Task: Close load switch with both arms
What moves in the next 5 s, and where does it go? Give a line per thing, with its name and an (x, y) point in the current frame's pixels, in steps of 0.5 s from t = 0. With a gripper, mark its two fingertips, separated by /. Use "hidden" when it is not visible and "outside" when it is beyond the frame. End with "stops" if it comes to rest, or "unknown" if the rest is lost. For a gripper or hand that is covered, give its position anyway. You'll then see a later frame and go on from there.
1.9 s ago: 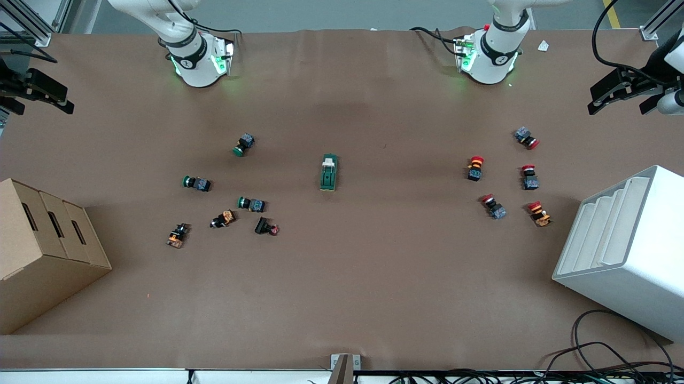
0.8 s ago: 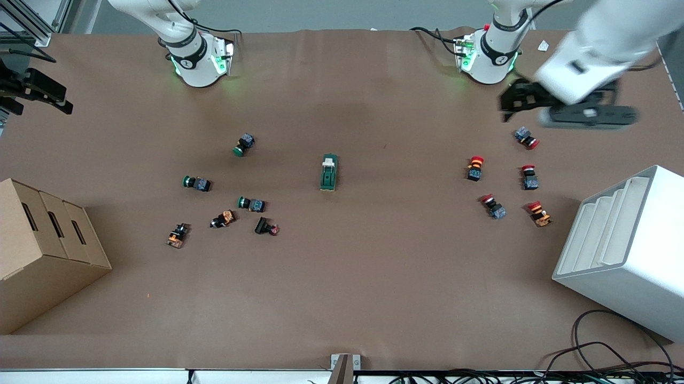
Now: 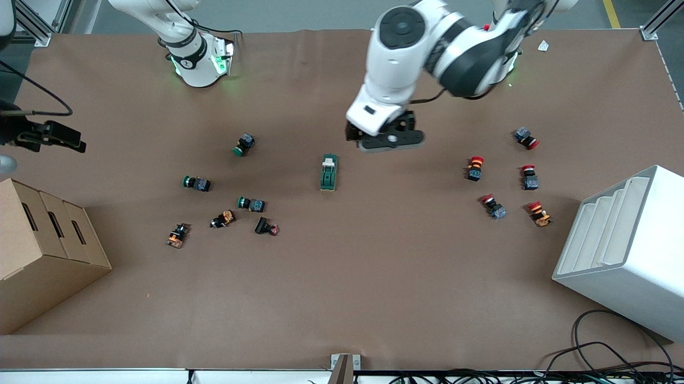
white lever of green load switch: (329, 162) (329, 162) (329, 162) (329, 162) (329, 162) (329, 163) (329, 163) (328, 164) (328, 166) (328, 173) (327, 181)
robot's left gripper: (358, 145)/(393, 141) (333, 145)/(362, 140) (321, 146)/(347, 140) (317, 145)/(342, 144) (317, 155)/(343, 156) stops
robot's right gripper: (40, 147)/(82, 148) (87, 152)/(122, 159) (190, 155)/(218, 172) (249, 156)/(273, 173) (289, 161)/(311, 177) (312, 162)/(332, 175) (322, 161)/(342, 174) (326, 160)/(345, 173) (326, 162)/(345, 175) (326, 163)/(345, 178) (324, 177)/(343, 193)

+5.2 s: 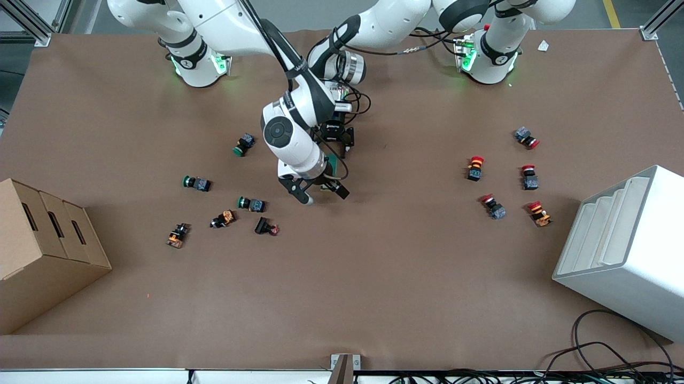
robot's left gripper: (318, 157)/(343, 158) (318, 157)/(343, 159) (320, 159)/(346, 158) (316, 152)/(342, 147) (307, 148)/(335, 138) (352, 181)/(384, 166) (423, 212)/(460, 194) (486, 207)/(527, 191) (558, 173)/(602, 164) (586, 148)/(632, 141) (571, 140)/(617, 135)
robot's right gripper: (326, 180)/(345, 196) (330, 187)/(348, 203) (280, 207)/(303, 222) (186, 208)/(217, 214) (76, 192)/(113, 196) (31, 183)/(71, 189) (33, 186)/(74, 192) (51, 179)/(93, 183) (43, 176)/(86, 178) (39, 160)/(82, 160) (39, 140)/(82, 139)

